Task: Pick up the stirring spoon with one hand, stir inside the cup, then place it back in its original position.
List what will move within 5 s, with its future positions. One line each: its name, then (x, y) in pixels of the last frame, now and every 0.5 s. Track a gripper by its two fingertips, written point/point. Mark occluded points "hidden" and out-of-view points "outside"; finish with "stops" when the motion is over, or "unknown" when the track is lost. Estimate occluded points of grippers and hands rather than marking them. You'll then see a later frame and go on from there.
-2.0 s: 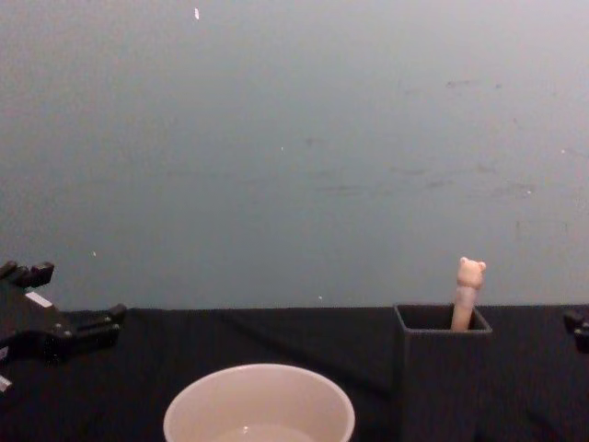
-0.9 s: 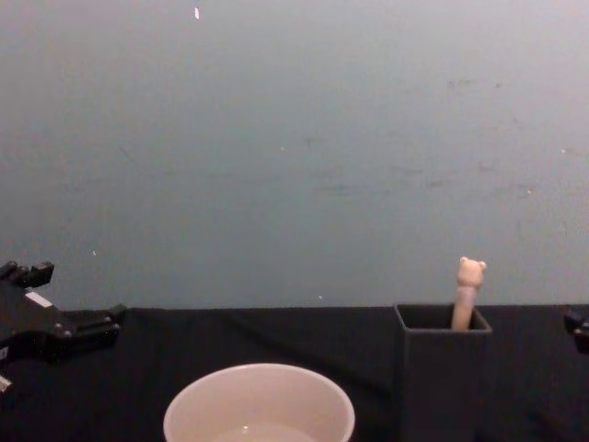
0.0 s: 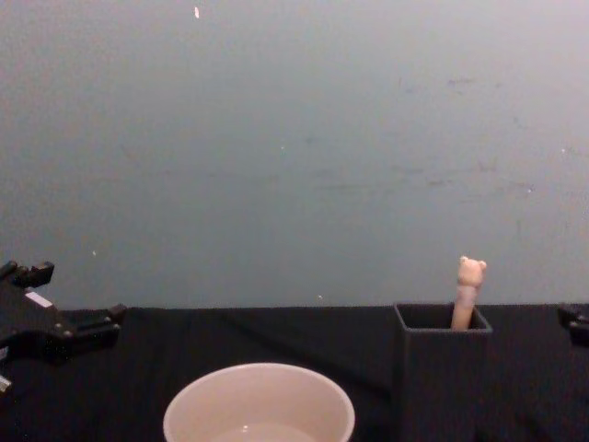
spoon with pink bear handle: (457, 346) (457, 346) (457, 346) (457, 346) (457, 346) (457, 346) (460, 345) (460, 343) (449, 313) (458, 248) (446, 197)
robot's right gripper: (568, 313)/outside (523, 273)/(585, 250) (473, 278)/(526, 262) (437, 287)/(487, 270) (433, 290)/(482, 272) (437, 287)/(477, 273) (451, 283)/(467, 277) (452, 280)/(463, 276) (439, 246)/(450, 241) (458, 162)/(469, 158) (459, 108)/(471, 104)

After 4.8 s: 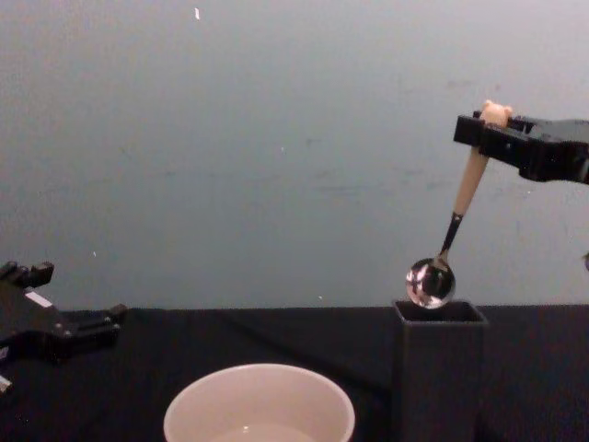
spoon with pink bear handle: (462, 206) (421, 182) (366, 234) (310, 285) (278, 322) (283, 336) (288, 351) (287, 367) (281, 383) (283, 372) (287, 354)
robot's right gripper: (465, 127)/(476, 123) (425, 105)/(436, 102) (326, 145)/(337, 139) (270, 205)/(281, 195) (252, 260)/(263, 248) (243, 292)/(254, 279) (258, 289)/(269, 277) (288, 294)/(297, 281) (269, 319)/(279, 303) (231, 308)/(242, 293) (252, 282)/(263, 270)

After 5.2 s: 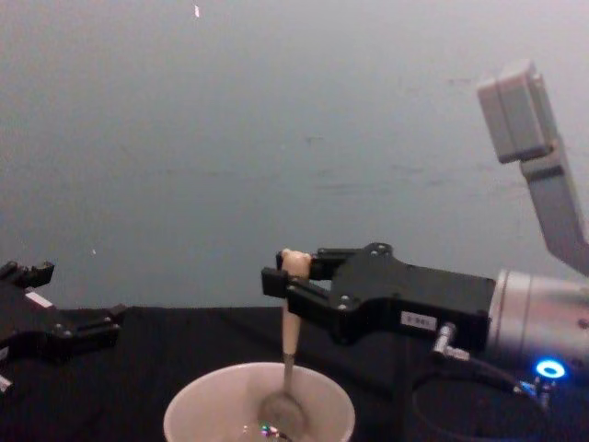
spoon with pink bear handle: (289, 346) (308, 367) (282, 381) (264, 374) (294, 361) (301, 357) (271, 367) (250, 372) (268, 352) (296, 347) (298, 373)
robot's right gripper: (271, 278)/(282, 267) (300, 301)/(310, 288) (261, 312)/(272, 298) (233, 294)/(245, 281) (274, 276)/(285, 264) (302, 291)/(312, 279) (264, 319)/(276, 305) (225, 294)/(237, 281) (248, 277)/(259, 265) (278, 277)/(289, 266) (296, 295)/(307, 283)

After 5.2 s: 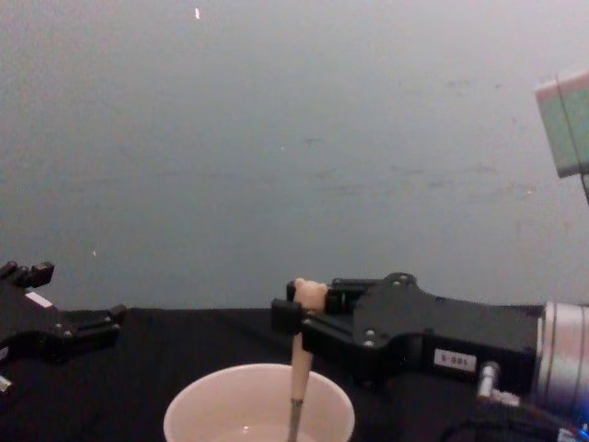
spoon with pink bear handle: (298, 383) (260, 376) (272, 348) (289, 326) (314, 250) (384, 187) (448, 176) (468, 201) (457, 251) (446, 301) (445, 318)
robot's right gripper: (281, 311)/(292, 298) (235, 305)/(247, 291) (257, 276)/(269, 265) (272, 262)/(283, 252) (305, 174)/(316, 165) (385, 97)/(395, 89) (459, 87)/(467, 80) (473, 123)/(481, 115) (458, 162)/(465, 154) (434, 233)/(441, 224) (426, 266)/(434, 258)

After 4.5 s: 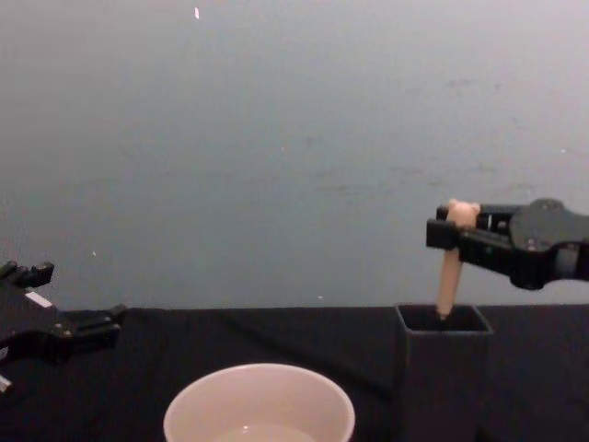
spoon with pink bear handle: (446, 301) (445, 318) (443, 334) (441, 346) (441, 350) (454, 348) stops
robot's right gripper: (434, 233)/(441, 224) (426, 266)/(434, 258) (426, 279)/(434, 270) (421, 280)/(435, 265) (411, 289)/(442, 256) (415, 233)/(455, 201) (486, 185)/(548, 166) (487, 286)/(548, 265) (484, 293)/(545, 272) stops

